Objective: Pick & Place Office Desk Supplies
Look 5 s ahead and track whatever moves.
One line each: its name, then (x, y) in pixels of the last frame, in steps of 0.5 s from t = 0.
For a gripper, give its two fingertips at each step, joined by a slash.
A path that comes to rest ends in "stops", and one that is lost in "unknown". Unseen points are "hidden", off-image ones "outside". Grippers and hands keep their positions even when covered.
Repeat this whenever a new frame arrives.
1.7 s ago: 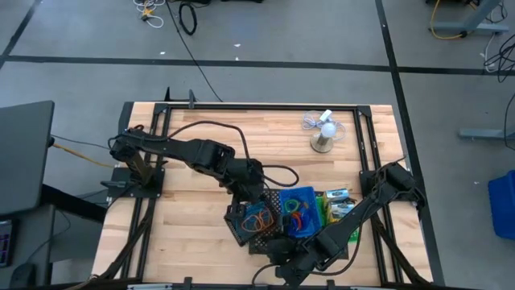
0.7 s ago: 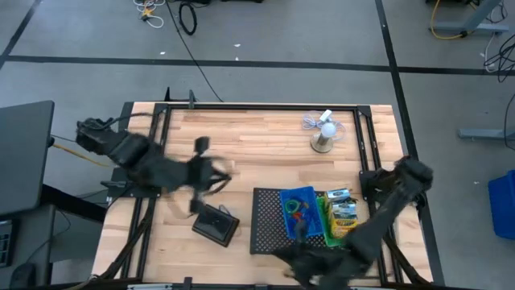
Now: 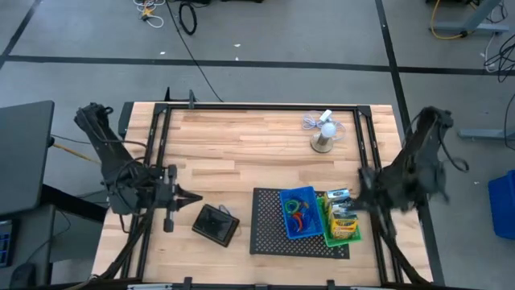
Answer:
robot's left gripper: (203, 197)/(203, 197) (207, 200)/(207, 201) (219, 201)/(219, 201) (219, 207)/(217, 214) (216, 220)/(212, 234) (214, 222)/(211, 236) (208, 230)/(205, 244) (206, 231)/(204, 246) (210, 236)/(210, 237) (209, 212)/(209, 212) (223, 247)/(223, 247)
robot's right gripper: (347, 215)/(347, 215) (352, 158)/(352, 158) (343, 173)/(343, 173) (329, 175)/(329, 169) (328, 175)/(330, 165) (328, 174)/(330, 164) (329, 170)/(331, 161) stops

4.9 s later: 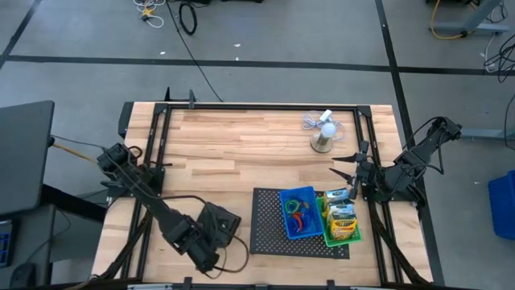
black plastic basket: (219, 223) (221, 206) (223, 189) (224, 186) (224, 176) (222, 168) stops
blue rubber band: hidden hidden (229, 209) (229, 209) (228, 202) (232, 199) stops
blue and grey rubber bands: hidden hidden hidden (224, 211) hidden (225, 194) (225, 194) hidden hidden (221, 195) (221, 195)
yellow crayon box: (343, 225) (343, 225) (343, 225) (343, 226) (342, 226) (342, 226) (342, 226) (342, 228) (342, 226) (339, 216) (338, 214)
blue and white box: (342, 211) (342, 211) (342, 211) (342, 213) (341, 213) (341, 213) (341, 213) (342, 215) (344, 220) (346, 229) (347, 230)
robot's left gripper: (221, 239)/(221, 239) (215, 249)/(215, 249) (204, 196)/(204, 196) (220, 209)/(221, 211) (221, 193)/(227, 205) (208, 179)/(214, 188) (217, 177)/(224, 186) (216, 178)/(220, 187) (218, 180)/(221, 186) (183, 183)/(183, 189) (184, 194)/(183, 201)
robot's right gripper: (329, 168)/(331, 159) (329, 171)/(331, 161) (328, 173)/(330, 163) (324, 175)/(326, 165) (318, 178)/(320, 168) (318, 177)/(320, 167) (318, 177)/(320, 167) (318, 177)/(320, 167) (316, 194)/(316, 183) (307, 193)/(305, 182) (275, 192)/(271, 182)

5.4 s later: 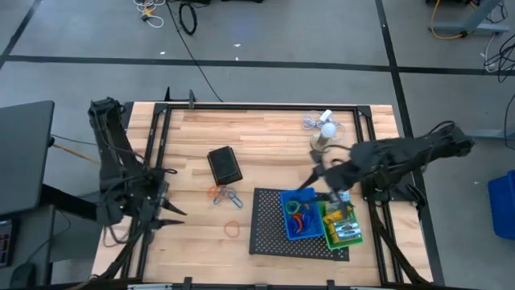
black plastic basket: (224, 165) (224, 165) (224, 165) (224, 165) (223, 167) (217, 178) (211, 188) (204, 197) (193, 199) (185, 202) (183, 204)
orange rubber band: (215, 193) (215, 193) (215, 193) (215, 193) (214, 194) (212, 203) (210, 211) (208, 218) stops
blue and grey rubber bands: (221, 195) (221, 195) (221, 195) (221, 195) (221, 196) (219, 202) (218, 208) (216, 212) (213, 211) stops
robot's left gripper: (186, 215)/(184, 222) (195, 195)/(193, 202) (210, 164)/(211, 167) (223, 157)/(224, 163) (231, 150)/(235, 161) (235, 148)/(238, 155) (223, 164)/(223, 164) (199, 191)/(199, 191) (208, 184)/(208, 184) (202, 197)/(202, 197) (192, 200)/(192, 200)
robot's right gripper: (300, 203)/(295, 192) (342, 187)/(337, 175) (346, 163)/(345, 153) (336, 154)/(337, 145) stops

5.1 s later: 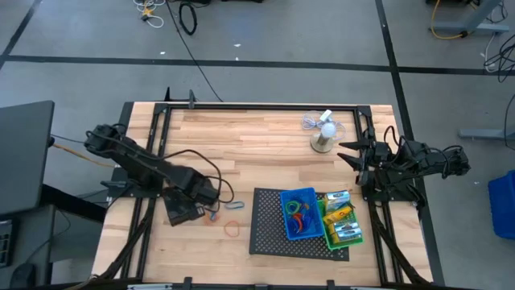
black plastic basket: (183, 205) (175, 201) (167, 196) (165, 210) (163, 225) (166, 225) (168, 225) stops
robot's left gripper: (190, 200)/(190, 200) (178, 197)/(178, 197) (157, 189)/(157, 189) (147, 191)/(147, 191) (172, 193)/(172, 193) (191, 190)/(191, 190) (209, 200)/(209, 210) (219, 207)/(219, 217) (218, 206)/(218, 214) (217, 210)/(217, 218) (218, 213)/(218, 213)
robot's right gripper: (337, 153)/(338, 144) (337, 153)/(338, 144) (337, 154)/(338, 144) (337, 154)/(338, 144) (339, 152)/(340, 143) (338, 156)/(338, 146) (322, 163)/(323, 154) stops

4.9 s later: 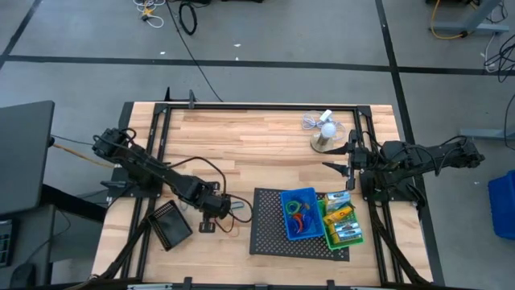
robot's left gripper: (219, 212)/(219, 213) (216, 213)/(216, 214) (206, 208)/(206, 208) (209, 204)/(209, 206) (209, 202)/(210, 212) (209, 200)/(210, 211) (219, 203)/(220, 208) (226, 203)/(226, 213) (225, 206)/(226, 212) (227, 205)/(227, 206) (228, 201)/(228, 208)

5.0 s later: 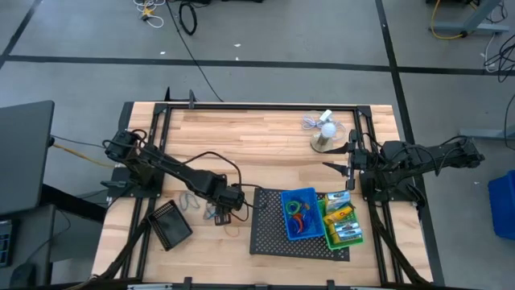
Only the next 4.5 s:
orange rubber band: (223, 217) (223, 217) hidden hidden hidden hidden hidden hidden (175, 223) (175, 223)
robot's left gripper: (228, 201)/(228, 208) (228, 199)/(229, 207) (229, 204)/(229, 208) (230, 205)/(230, 206) (224, 204)/(224, 205) (202, 207)/(202, 207) (177, 220)/(177, 220) (179, 213)/(181, 225) (209, 204)/(213, 217) (217, 205)/(222, 216)

